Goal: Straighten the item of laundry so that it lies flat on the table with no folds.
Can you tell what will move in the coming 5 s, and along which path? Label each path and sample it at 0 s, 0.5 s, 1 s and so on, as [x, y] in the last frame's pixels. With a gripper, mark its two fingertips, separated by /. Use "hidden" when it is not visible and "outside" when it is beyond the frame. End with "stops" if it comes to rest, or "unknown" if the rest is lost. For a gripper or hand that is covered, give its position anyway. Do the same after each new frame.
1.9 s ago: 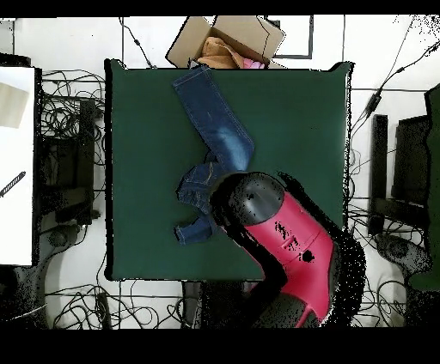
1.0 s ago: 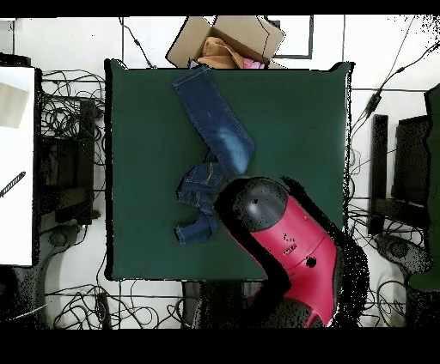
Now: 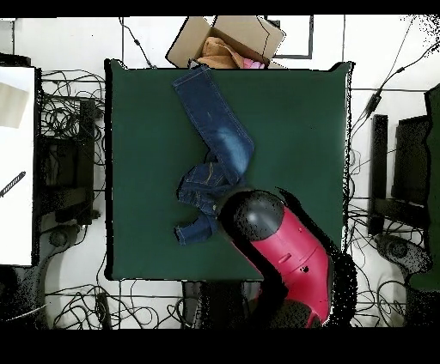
gripper: [247, 206]/[263, 202] [243, 208]/[258, 204] [246, 209]/[260, 206] [251, 211]/[265, 209] [240, 219]/[254, 216] [231, 228]/[244, 225] [227, 231]/[240, 228] [224, 228]/[237, 225] [224, 225]/[237, 221] [225, 220]/[237, 216] [225, 219]/[236, 215]

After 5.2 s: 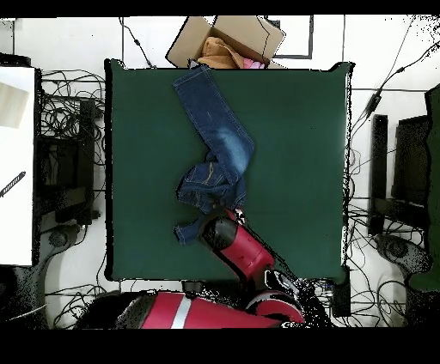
gripper: [224, 218]/[235, 214] [221, 216]/[232, 212] [216, 217]/[227, 212] [217, 214]/[229, 209] [222, 206]/[234, 201] [223, 205]/[235, 200] [223, 205]/[236, 200] [220, 202]/[233, 199] [221, 195]/[235, 192] [226, 188]/[240, 185] [232, 188]/[246, 185]

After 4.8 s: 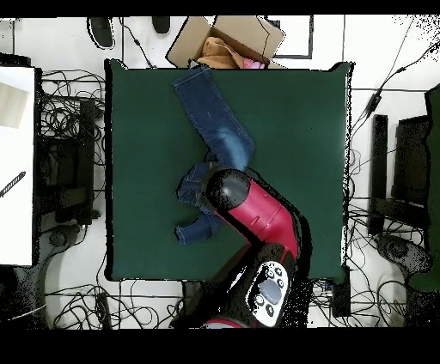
gripper: [231, 187]/[245, 184] [234, 186]/[248, 183] [237, 179]/[251, 176] [234, 181]/[247, 177] [224, 180]/[237, 177] [217, 180]/[230, 177] [234, 179]/[247, 178] [243, 181]/[246, 181] [241, 181]/[241, 181] [235, 179]/[235, 179] [230, 177]/[230, 177]

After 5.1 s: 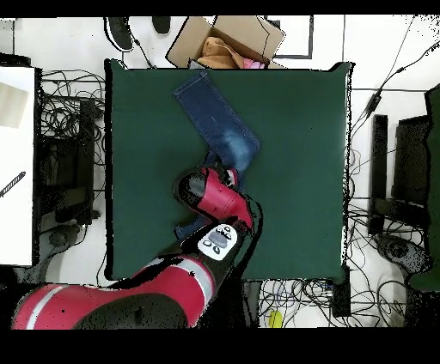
gripper: [230, 177]/[230, 177] [231, 177]/[231, 177] [228, 177]/[228, 177] [227, 176]/[227, 176] [228, 176]/[228, 176] [227, 176]/[227, 176] [226, 176]/[226, 176] [223, 176]/[223, 176] [221, 175]/[221, 175] [218, 174]/[218, 174] [212, 173]/[212, 173]

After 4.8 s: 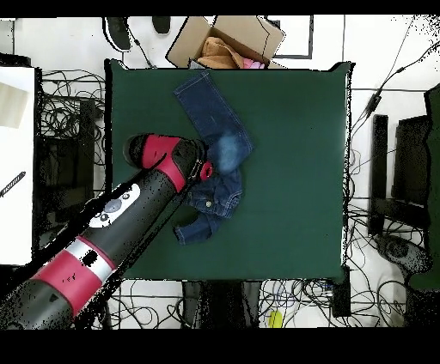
blue denim jeans: [210, 159] [208, 159] [205, 159] [202, 159] [200, 159] [199, 159] [198, 159] [196, 159] stops
gripper: [218, 174]/[218, 174] [211, 173]/[211, 173] [201, 171]/[201, 171] [194, 169]/[194, 169] [189, 168]/[189, 168] [187, 167]/[187, 167] [184, 167]/[184, 167] [178, 165]/[178, 165] [171, 163]/[171, 163] [167, 160]/[167, 160] [163, 156]/[163, 156]

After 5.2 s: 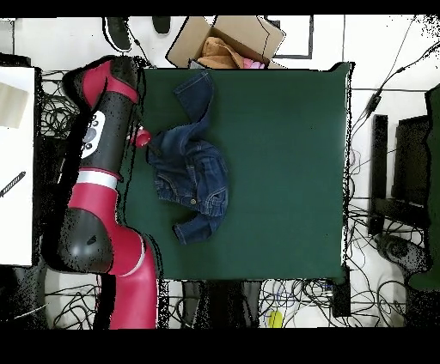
gripper: [159, 154]/[159, 154] [150, 152]/[150, 152] [148, 152]/[148, 152] [149, 152]/[149, 152] [152, 151]/[152, 151] [153, 151]/[153, 151] [153, 151]/[153, 152] [152, 151]/[153, 157] [152, 152]/[153, 157] [152, 152]/[153, 157] [149, 151]/[150, 156]

